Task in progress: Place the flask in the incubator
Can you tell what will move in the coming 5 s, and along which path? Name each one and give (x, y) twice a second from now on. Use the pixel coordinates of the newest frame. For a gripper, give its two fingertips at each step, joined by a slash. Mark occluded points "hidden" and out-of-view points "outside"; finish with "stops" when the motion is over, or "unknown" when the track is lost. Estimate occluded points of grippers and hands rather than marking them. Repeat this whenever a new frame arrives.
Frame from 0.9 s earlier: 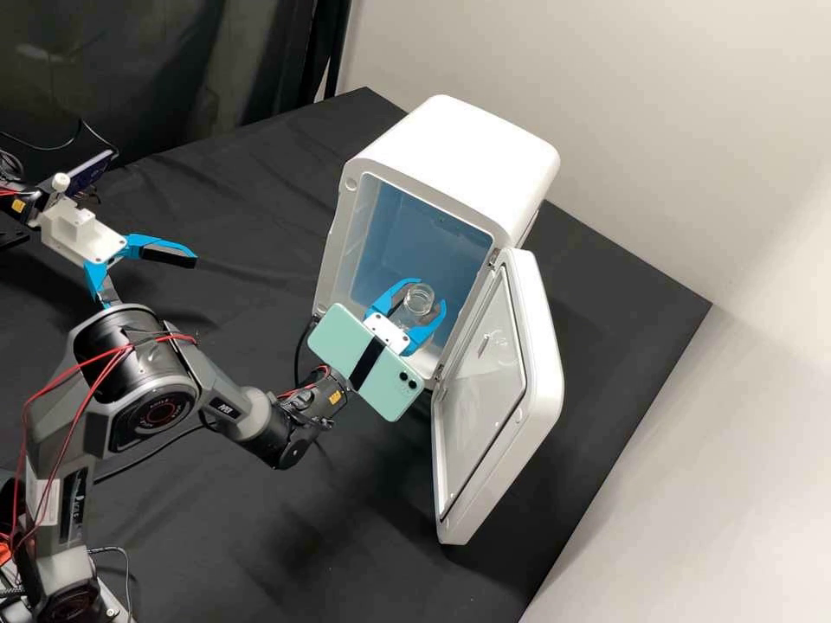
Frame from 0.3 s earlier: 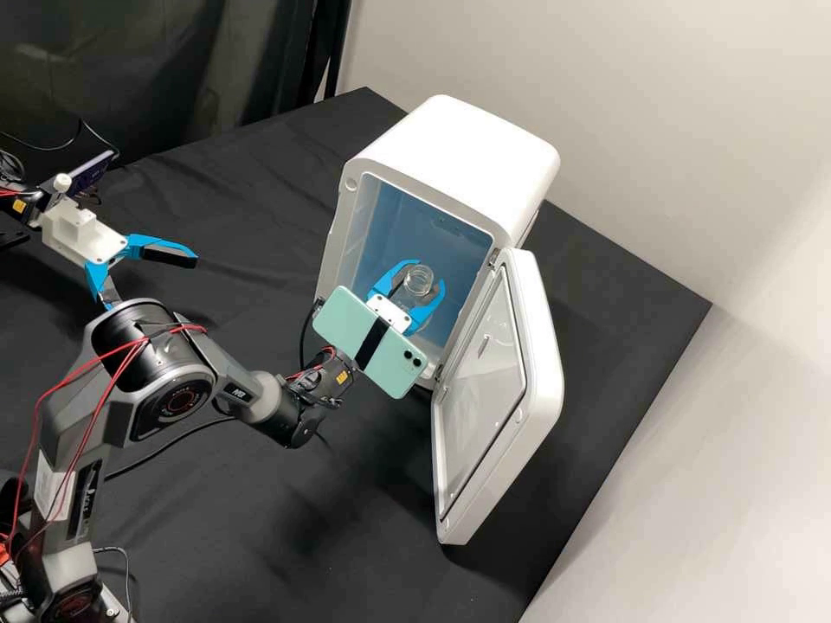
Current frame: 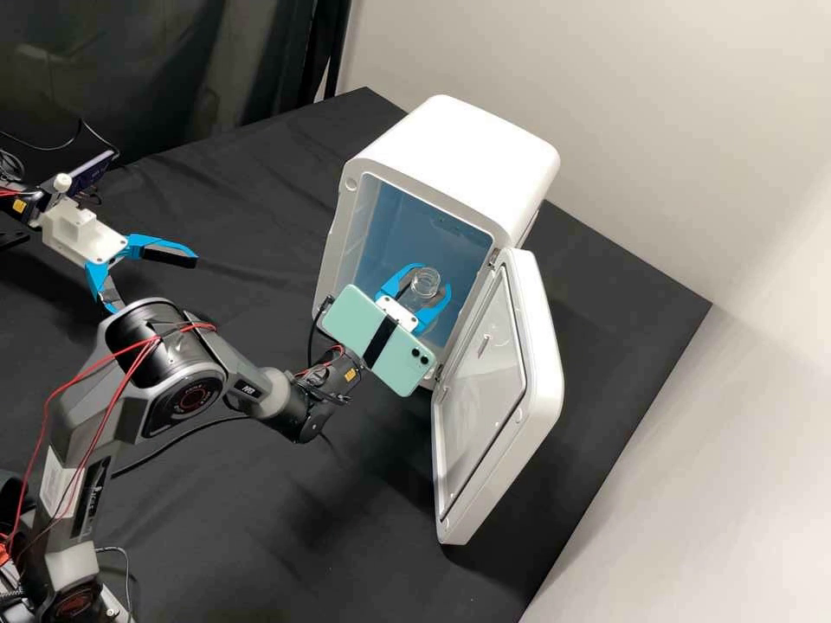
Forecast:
clear glass flask: (421, 288) (434, 280) (438, 274) (424, 274) (407, 280) stops
right gripper: (423, 266)/(448, 286) (432, 261)/(460, 281) (436, 254)/(463, 275) (420, 255)/(446, 275) (402, 263)/(428, 280) (399, 266)/(425, 282) (396, 265)/(427, 285) (389, 262)/(434, 289) (382, 258)/(440, 296) (373, 260)/(444, 308) (366, 265)/(441, 314)

